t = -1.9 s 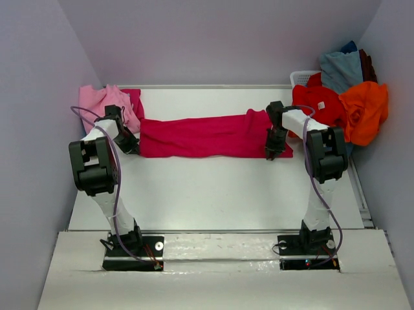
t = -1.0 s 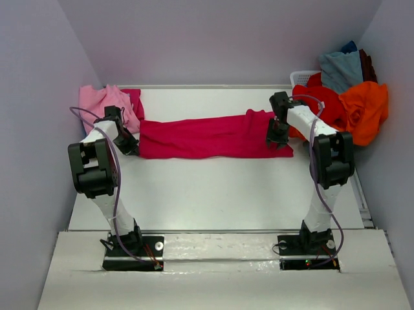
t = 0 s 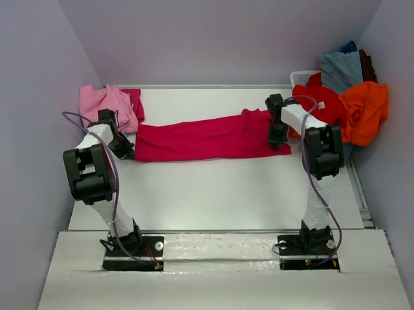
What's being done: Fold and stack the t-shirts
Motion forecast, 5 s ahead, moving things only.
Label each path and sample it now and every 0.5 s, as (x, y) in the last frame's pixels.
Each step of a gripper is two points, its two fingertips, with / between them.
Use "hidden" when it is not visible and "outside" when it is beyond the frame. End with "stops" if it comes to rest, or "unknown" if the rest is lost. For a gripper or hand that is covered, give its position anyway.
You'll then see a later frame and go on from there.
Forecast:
crimson t-shirt: (213, 138) (212, 141) (211, 145) (210, 149) (209, 150) (208, 151) (208, 152) (207, 152) (206, 154) (203, 161) (204, 162)
left gripper: (136, 157)/(134, 160) (135, 162)/(133, 165) (138, 173)/(136, 176) (140, 184)/(138, 187) (153, 167)/(149, 170) (165, 150)/(159, 153) (178, 149)/(171, 151) (181, 158)/(174, 160) (182, 169)/(176, 171) (188, 184)/(183, 185) (201, 181)/(196, 181)
right gripper: (272, 149)/(277, 149) (276, 152)/(281, 152) (276, 151)/(282, 152) (274, 142)/(281, 143) (271, 145)/(277, 147) (268, 149)/(273, 150) (267, 150)/(271, 151) (266, 145)/(270, 146) (261, 136)/(265, 137) (255, 130)/(260, 131) (255, 130)/(260, 131)

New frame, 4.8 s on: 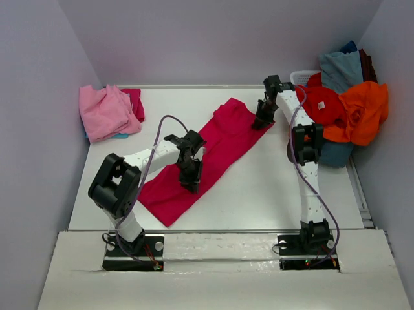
crimson t-shirt: (204, 162) (204, 162) (204, 162) (203, 163) (204, 163) (207, 163) (210, 161) (214, 158) (217, 155) (216, 157) (216, 159)
left gripper: (197, 192)/(193, 192) (207, 164)/(200, 163) (201, 153)/(195, 153) (195, 159)/(189, 159) (200, 166)/(195, 166) (208, 171)/(202, 171) (212, 169)/(206, 170) (213, 162)/(207, 163) (214, 155)/(208, 156) (211, 160)/(204, 161) (210, 164)/(202, 165)
right gripper: (253, 128)/(257, 129) (258, 133)/(263, 135) (251, 135)/(257, 137) (243, 143)/(249, 145) (240, 140)/(246, 143) (238, 134)/(244, 137) (240, 130)/(246, 133) (245, 128)/(252, 130) (250, 125)/(257, 128) stops

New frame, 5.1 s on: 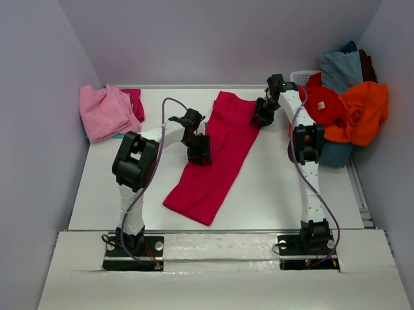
left gripper: (211, 164)/(202, 165) (210, 143)/(198, 144) (215, 122)/(203, 123) (221, 112)/(210, 114) (224, 112)/(214, 114) (221, 108)/(212, 111) (221, 106)/(215, 110) (226, 107)/(220, 112) (226, 110)/(220, 115) stops
right gripper: (250, 125)/(257, 128) (254, 122)/(263, 126) (247, 127)/(257, 132) (240, 132)/(250, 137) (238, 133)/(248, 138) (238, 136)/(249, 140) (238, 134)/(249, 138) (241, 134)/(252, 138) stops

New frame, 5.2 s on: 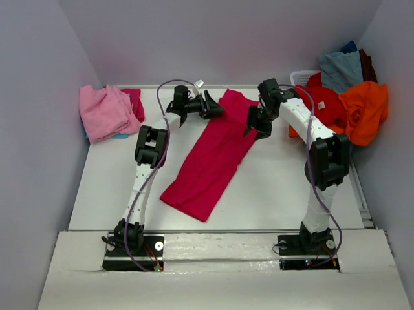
crimson t-shirt: (215, 156) (215, 156) (215, 156) (215, 157) (215, 157) (215, 157) (215, 157) (215, 156) (218, 160) (221, 169) (223, 173)
left gripper: (225, 110)/(220, 116) (225, 110)/(220, 115) (225, 114)/(223, 116) (212, 122)/(208, 124) (205, 129)/(201, 131) (203, 144)/(196, 146) (199, 163)/(192, 163) (196, 183)/(187, 182) (201, 205)/(186, 193) (215, 225)/(195, 208) (226, 226)/(206, 210)
right gripper: (244, 136)/(255, 140) (244, 136)/(255, 140) (244, 136)/(255, 140) (234, 137)/(245, 141) (228, 145)/(238, 149) (227, 148)/(238, 152) (232, 141)/(243, 145) (241, 126)/(251, 131) (240, 124)/(250, 129) (236, 127)/(246, 131) (234, 128)/(244, 131)

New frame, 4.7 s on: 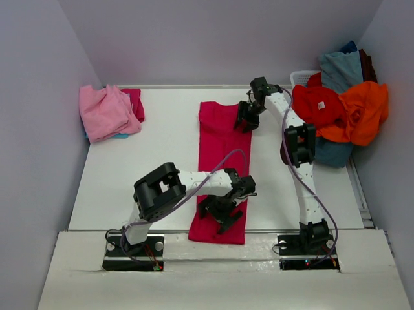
left gripper: (220, 233)/(201, 217) (230, 221)/(209, 205) (228, 188)/(203, 178) (223, 146)/(199, 145) (220, 130)/(201, 133) (211, 128)/(196, 135) (209, 126)/(197, 133) (214, 123)/(204, 130) (211, 124)/(202, 130) (208, 126)/(198, 132) (209, 122)/(200, 129)
right gripper: (234, 129)/(244, 132) (234, 127)/(244, 130) (236, 118)/(247, 122) (233, 139)/(243, 142) (234, 149)/(244, 152) (235, 152)/(245, 154) (235, 153)/(245, 154) stops

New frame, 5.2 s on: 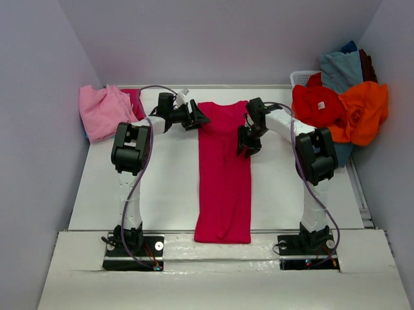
crimson t-shirt: (224, 173) (224, 174) (223, 174) (223, 174) (223, 174) (223, 174) (223, 174) (223, 174) (223, 174) (224, 168) (227, 160)
left gripper: (210, 121)/(201, 127) (213, 126)/(203, 132) (213, 133)/(203, 138) (212, 131)/(204, 135) (212, 129)/(205, 133) (210, 130)/(205, 135) (207, 131)/(203, 136) (208, 118)/(203, 122) (208, 128)/(203, 131) (209, 119)/(204, 123) (210, 110)/(201, 116)
right gripper: (237, 156)/(246, 157) (237, 158)/(246, 159) (238, 160)/(246, 162) (238, 162)/(246, 164) (238, 163)/(246, 165) (238, 163)/(246, 165) (236, 154)/(244, 156) (230, 128)/(239, 130) (230, 131)/(238, 134) (230, 125)/(238, 128) (234, 115)/(242, 120)

